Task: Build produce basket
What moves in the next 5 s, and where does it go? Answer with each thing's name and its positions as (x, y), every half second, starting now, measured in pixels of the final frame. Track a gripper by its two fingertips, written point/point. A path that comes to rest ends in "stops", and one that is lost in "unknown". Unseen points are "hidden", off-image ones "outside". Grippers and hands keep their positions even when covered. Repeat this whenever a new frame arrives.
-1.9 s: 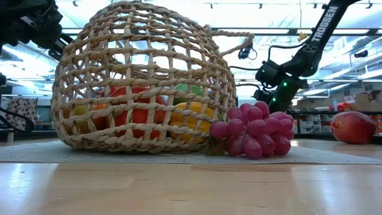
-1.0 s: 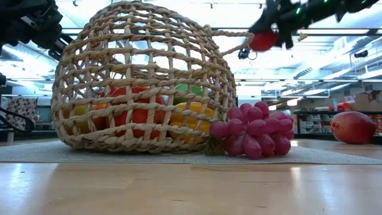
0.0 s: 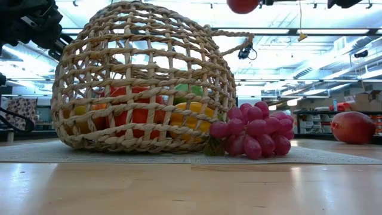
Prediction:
robot's right gripper: outside (222, 9)/outside outside outside outside/(222, 1) outside outside outside outside outside outside

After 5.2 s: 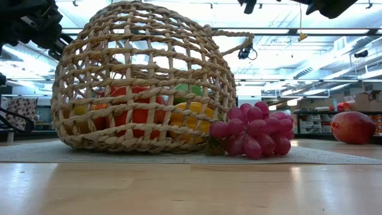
red apple: hidden hidden (161, 24) (150, 53) (144, 60) (147, 79) (167, 91) stops
green fruit: (189, 96) (189, 96) (189, 96) (189, 96) (189, 96) (191, 97) (202, 102) stops
robot's right gripper: outside outside/(179, 5) (142, 11)/(149, 23) (134, 61)/(139, 60) (131, 62)/(133, 60) (131, 63)/(134, 60) (141, 34)/(148, 31) outside (252, 12)/(253, 21) (302, 69)/(300, 67) (322, 99)/(330, 93)

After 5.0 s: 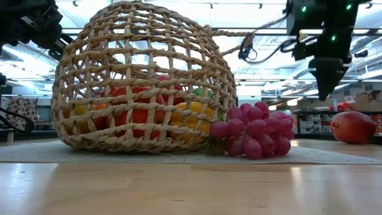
red pomegranate: (353, 127) (353, 127) (370, 124) hidden (380, 120) hidden hidden (380, 121) hidden hidden (371, 78)
robot's right gripper: (322, 99)/(330, 93) (337, 118)/(347, 109) (323, 124)/(334, 122) (325, 100)/(316, 106) outside/(340, 84) outside/(359, 57) outside outside/(378, 93) outside/(372, 126) outside/(378, 127) (375, 64)/(351, 85)

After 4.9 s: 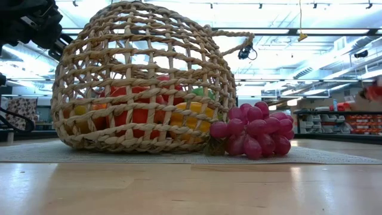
red pomegranate: (380, 96) (332, 9) hidden hidden hidden hidden hidden hidden hidden hidden hidden
robot's right gripper: outside/(363, 98) outside/(281, 24) outside outside outside outside outside outside outside outside outside

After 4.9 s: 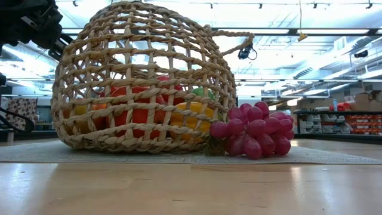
red pomegranate: hidden hidden hidden hidden hidden hidden hidden (181, 7) (155, 33) (149, 53) (130, 77)
robot's right gripper: outside outside outside outside outside outside outside outside/(172, 10) (129, 15)/(143, 36) (130, 42)/(145, 57) (130, 14)/(143, 36)

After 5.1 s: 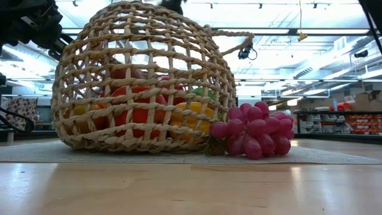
purple grape bunch: (252, 130) (252, 130) (252, 130) (250, 131) (249, 131) (247, 131) (247, 131) (247, 131) (250, 118) (251, 65) (252, 17)
robot's right gripper: outside/(143, 16) outside (259, 48)/(237, 59) (265, 127)/(245, 119) (258, 142)/(241, 135) (253, 141)/(239, 136) (252, 142)/(239, 137) (250, 141)/(239, 137) (250, 122)/(244, 122) (246, 65)/(241, 72) outside

